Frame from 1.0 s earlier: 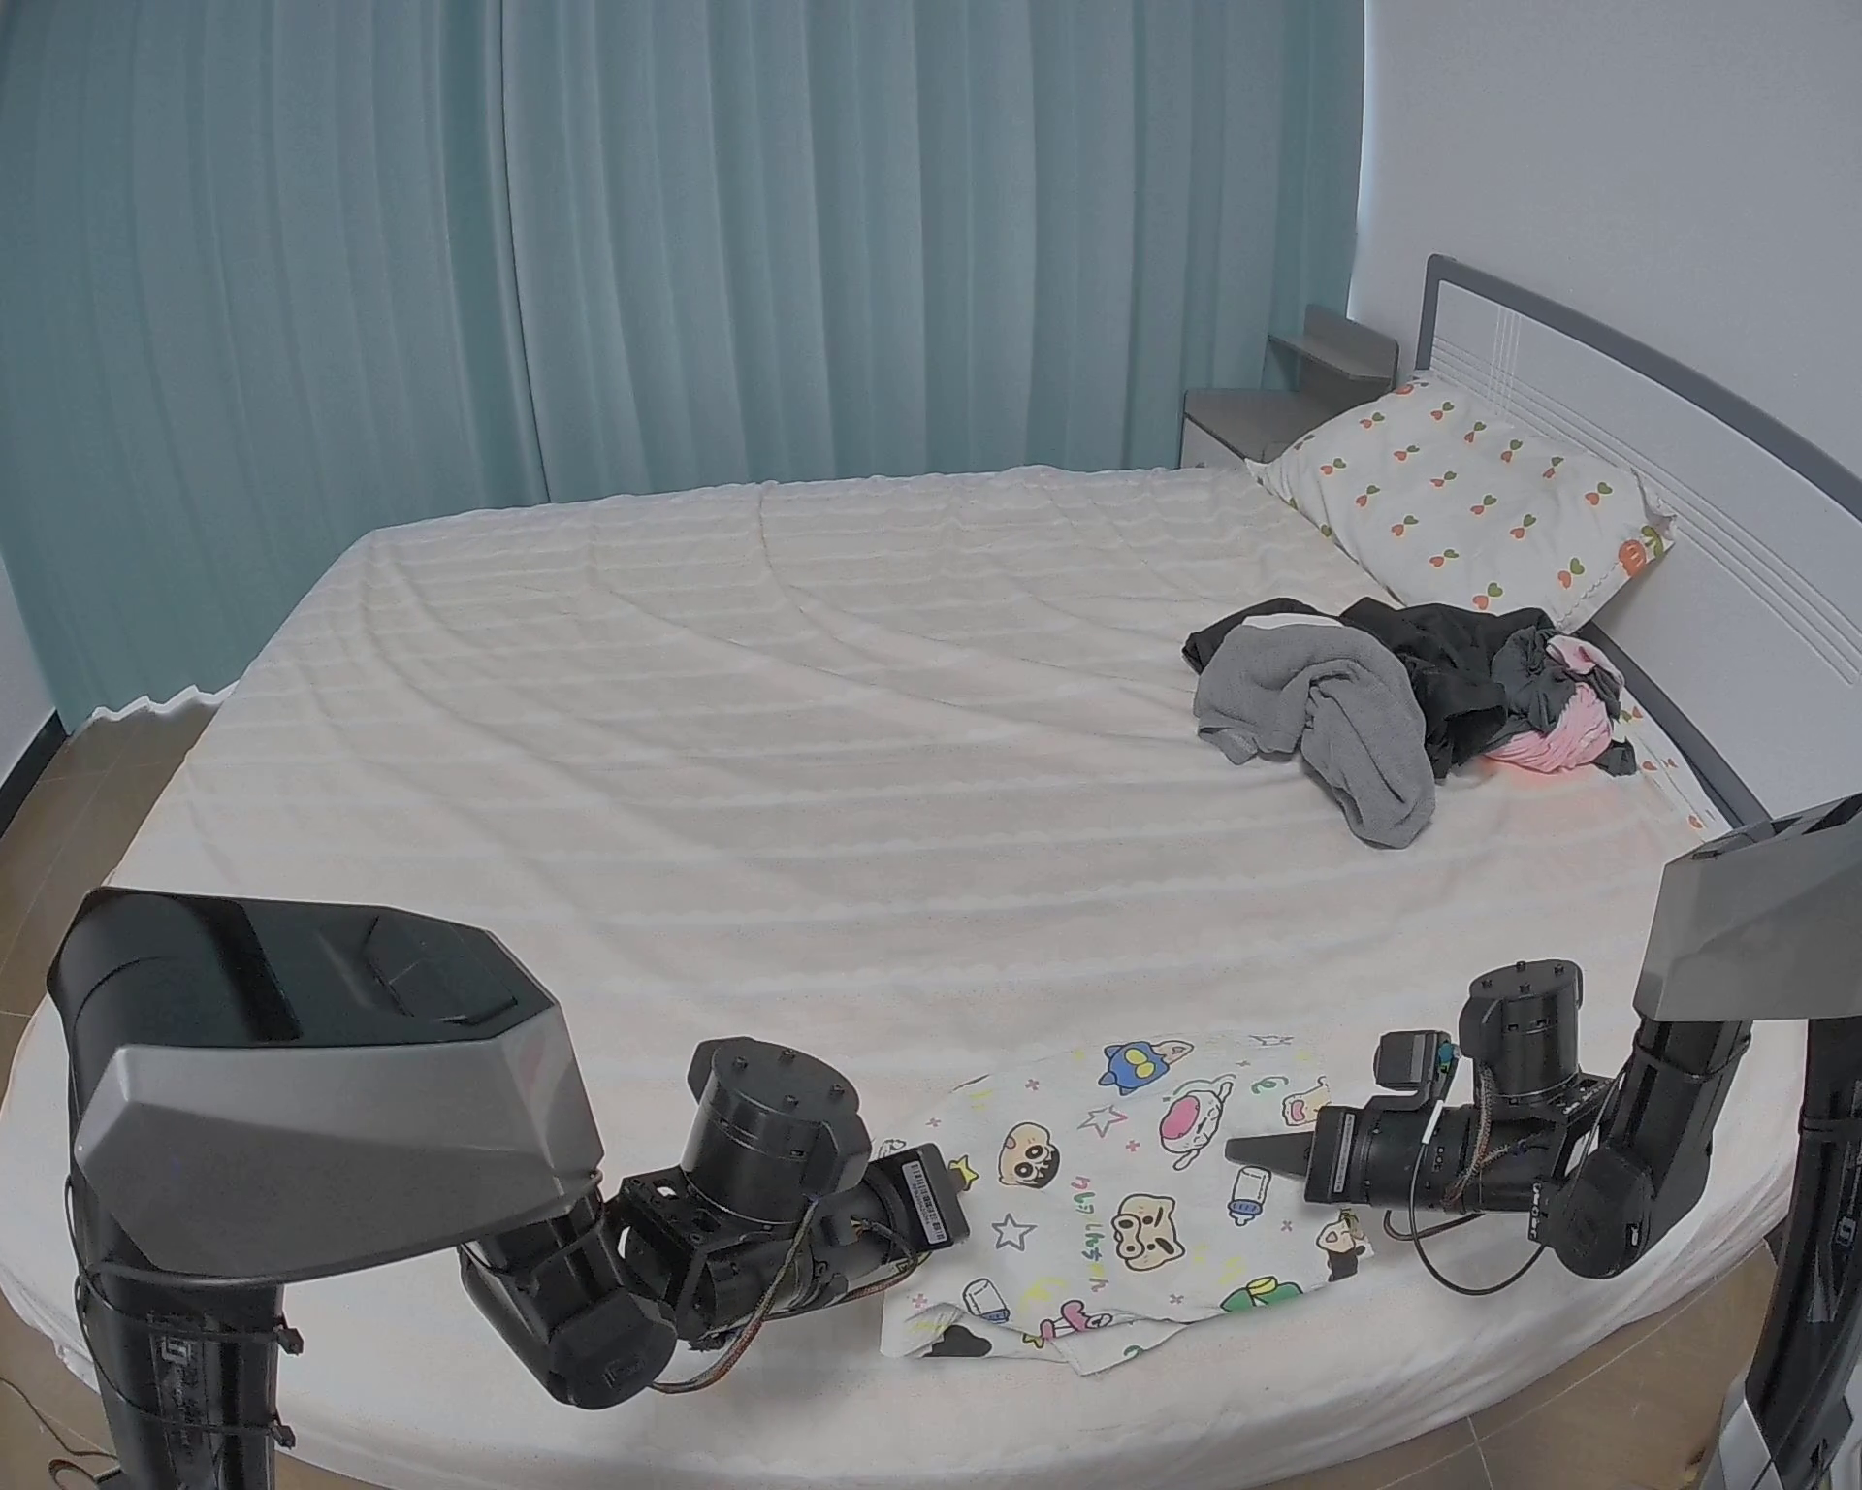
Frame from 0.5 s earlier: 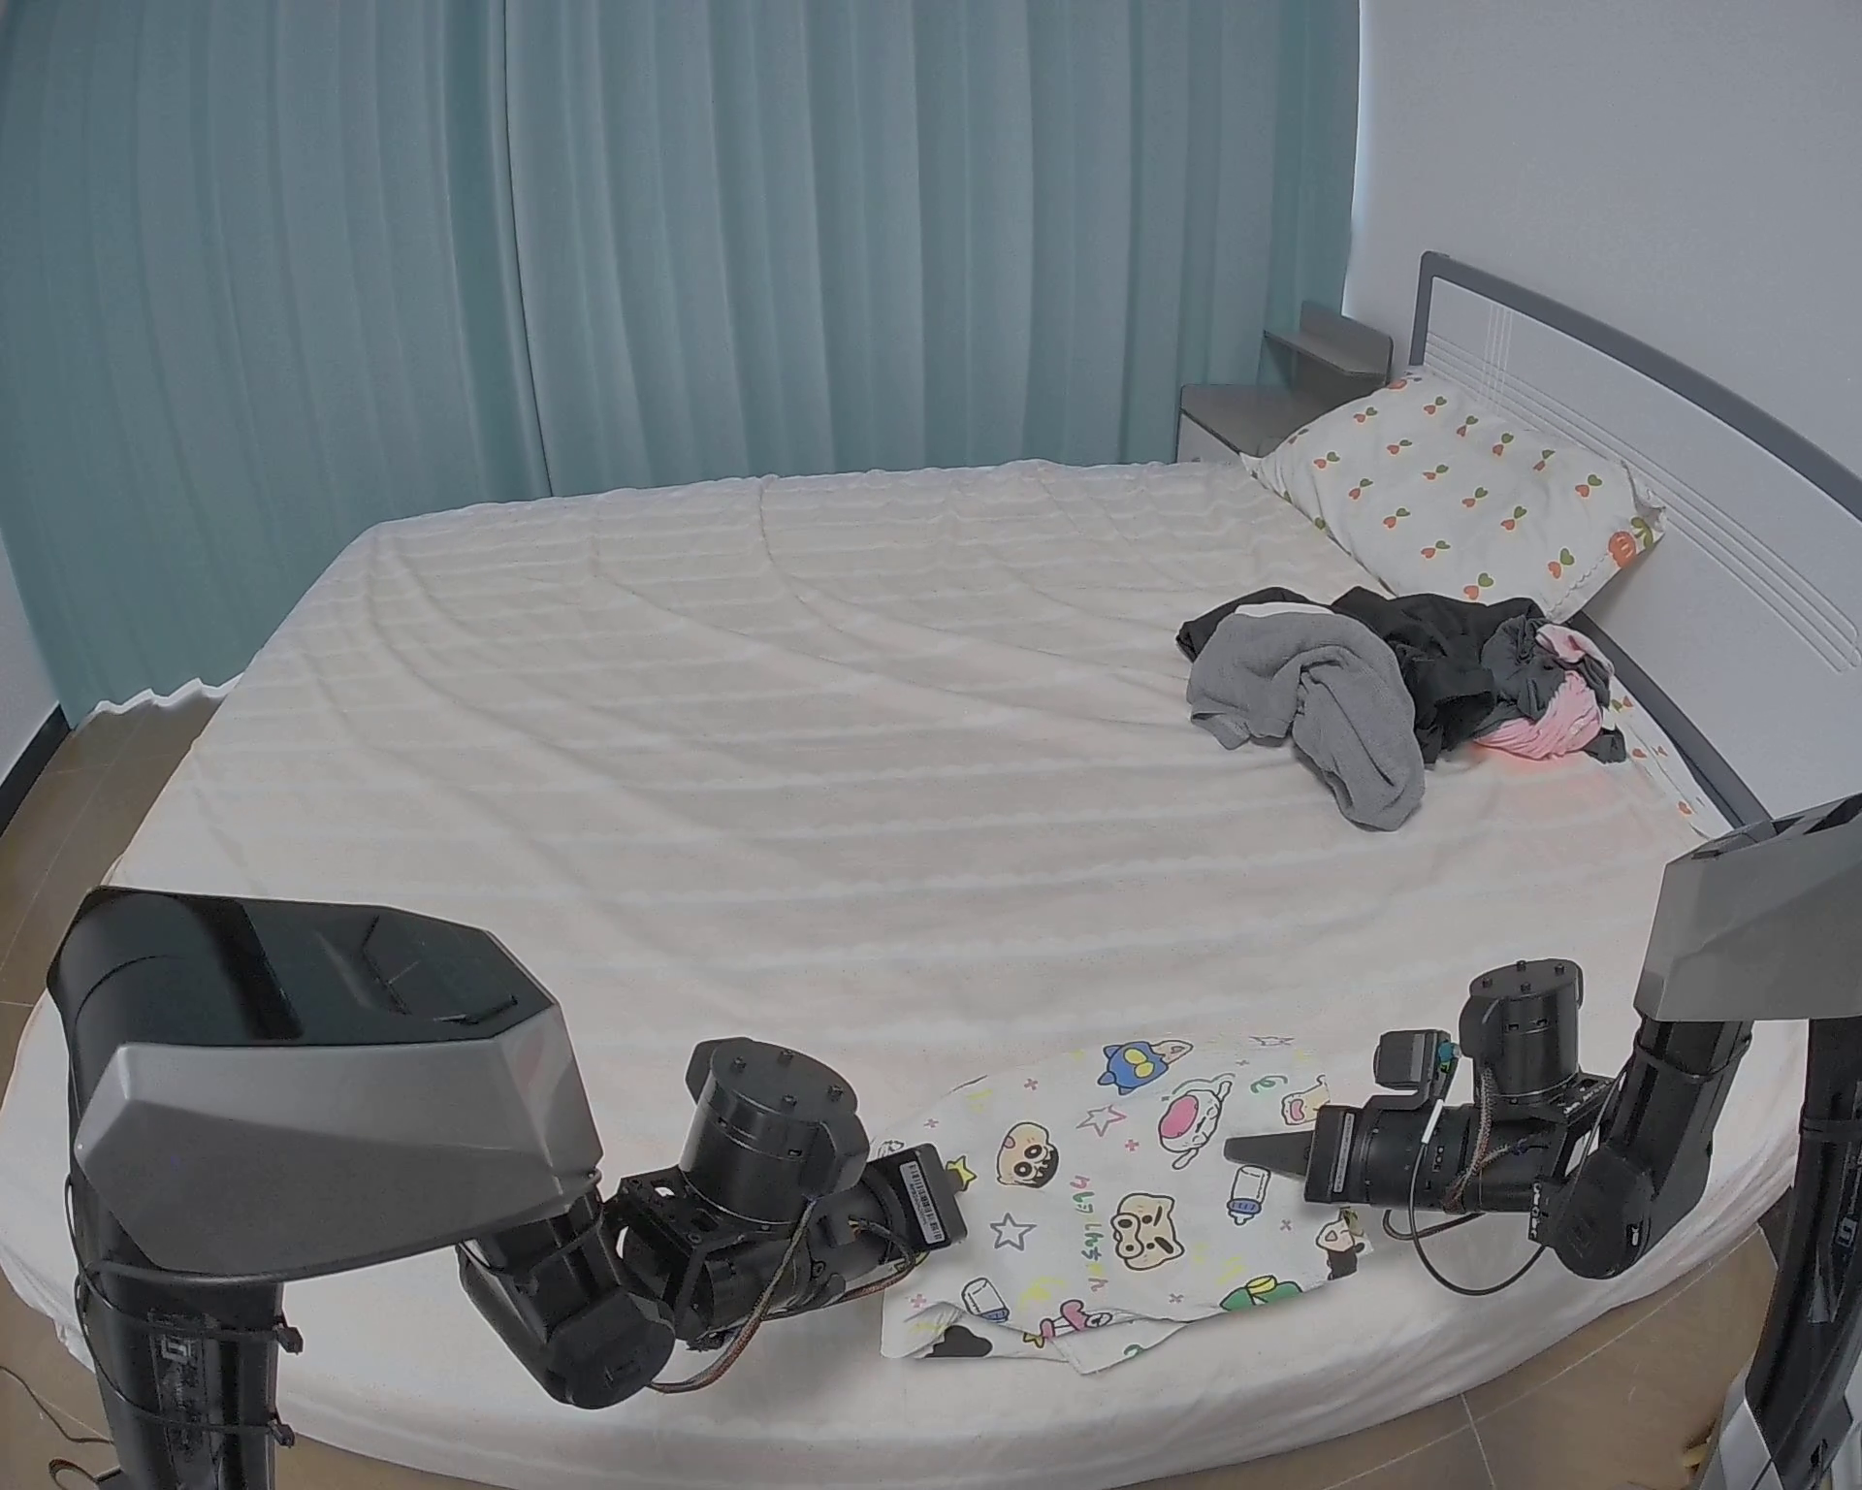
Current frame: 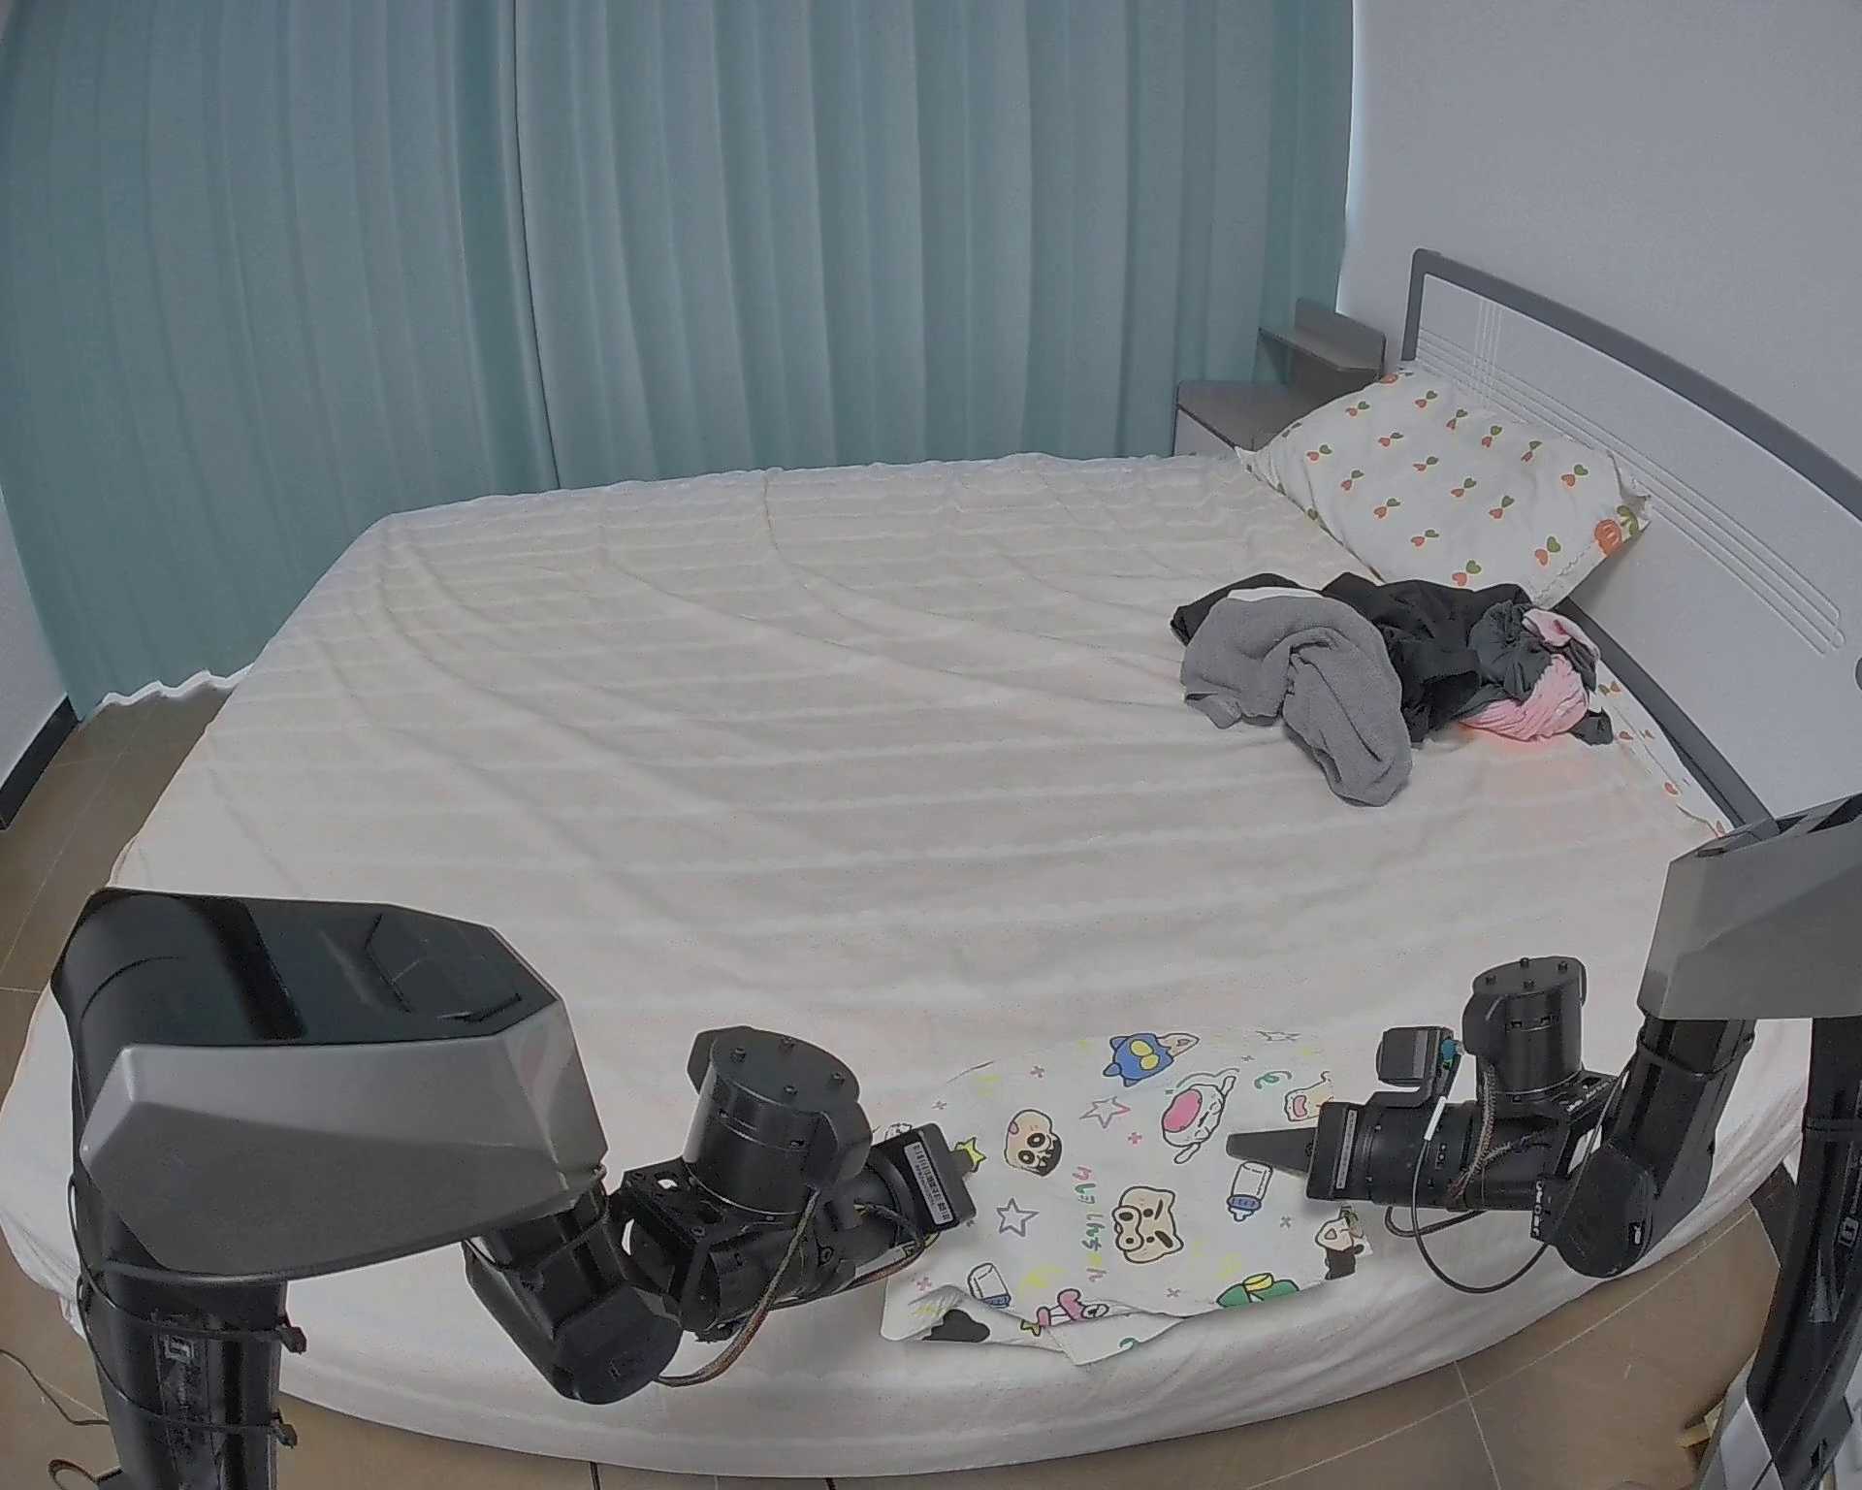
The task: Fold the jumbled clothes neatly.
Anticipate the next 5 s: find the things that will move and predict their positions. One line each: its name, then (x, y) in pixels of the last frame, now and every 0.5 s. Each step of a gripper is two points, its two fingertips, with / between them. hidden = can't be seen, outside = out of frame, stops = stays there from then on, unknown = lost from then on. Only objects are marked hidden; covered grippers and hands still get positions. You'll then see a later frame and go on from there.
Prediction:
white cartoon-print garment: (1120, 1190) (1120, 1182) (1124, 1160) (1119, 1138) (1106, 1109) (1095, 1077) (1076, 1093) (1071, 1109) stops
robot's left gripper: (952, 1161)/(960, 1158) (957, 1152)/(965, 1149) (961, 1136)/(968, 1133) (937, 1087)/(945, 1083) (926, 1063)/(934, 1059) (910, 1044)/(917, 1041) (884, 1070)/(891, 1068) (813, 1110)/(927, 1067) (726, 1078)/(840, 1024) (556, 928)/(685, 861) (259, 891)/(395, 824)
robot's right gripper: (1233, 1141)/(1239, 1142) (1235, 1129)/(1241, 1129) (1244, 1118)/(1250, 1119) (1227, 1085)/(1233, 1086) (1232, 1041)/(1238, 1042) (1208, 1020)/(1214, 1021) (1187, 1041)/(1193, 1043) (1165, 1049)/(1242, 1071) (1285, 962)/(1365, 1001) (1494, 796)/(1572, 846) (1710, 837)/(1774, 866)

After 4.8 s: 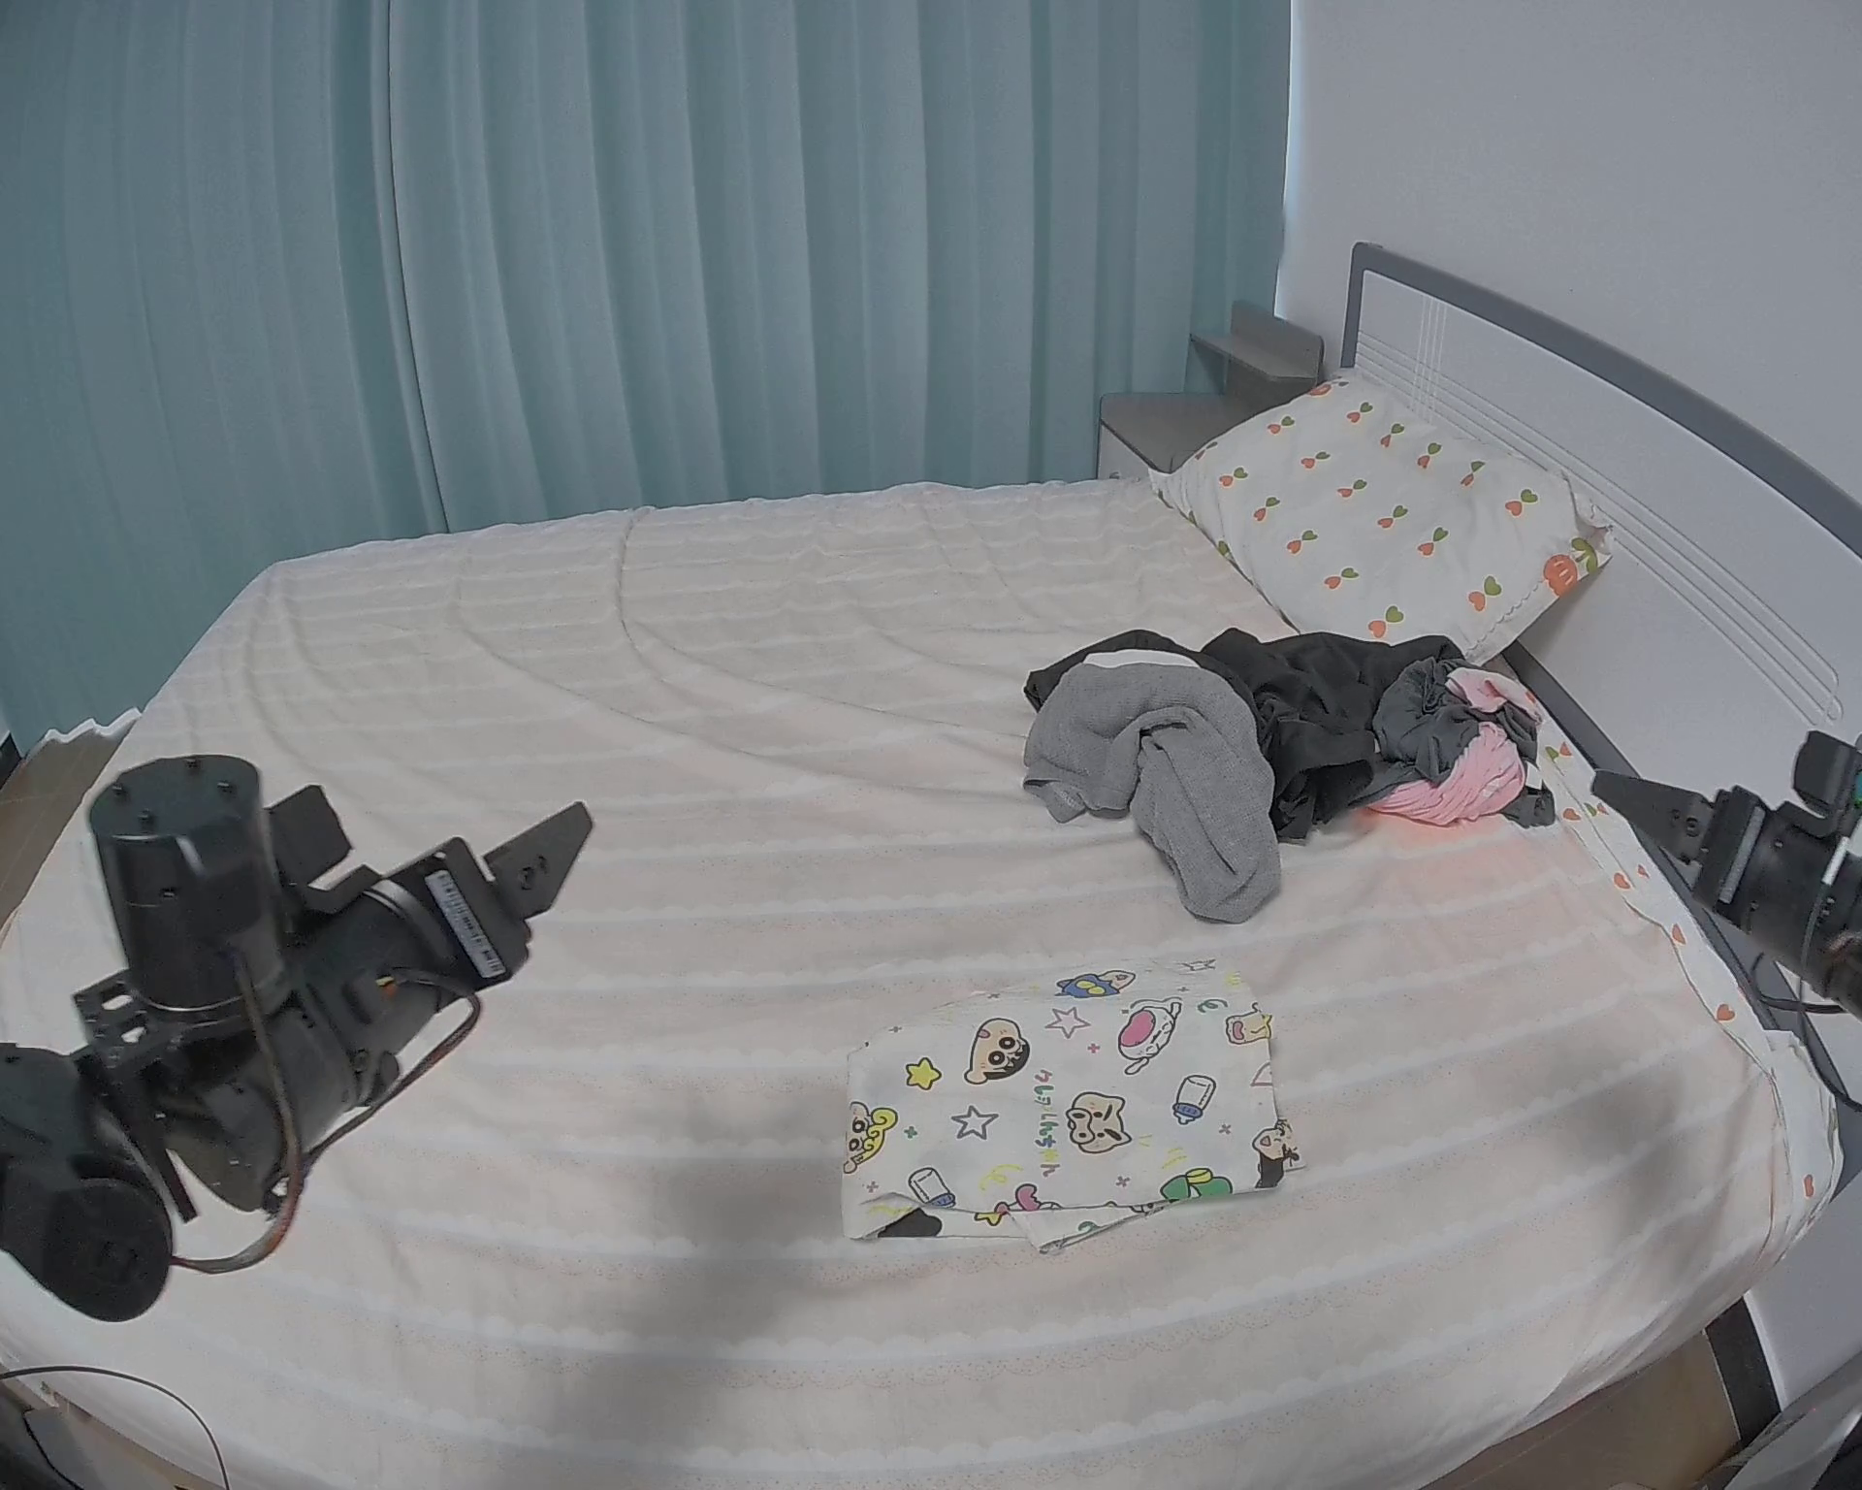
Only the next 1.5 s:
robot's left gripper: (406, 891)/(549, 825) (29, 991)/(125, 932) outside/(35, 1191) (86, 1241)/(213, 1305)
robot's right gripper: (1622, 787)/(1694, 836) (1815, 1034)/outside (1744, 1261)/(1845, 1172) (1745, 1260)/(1844, 1191)

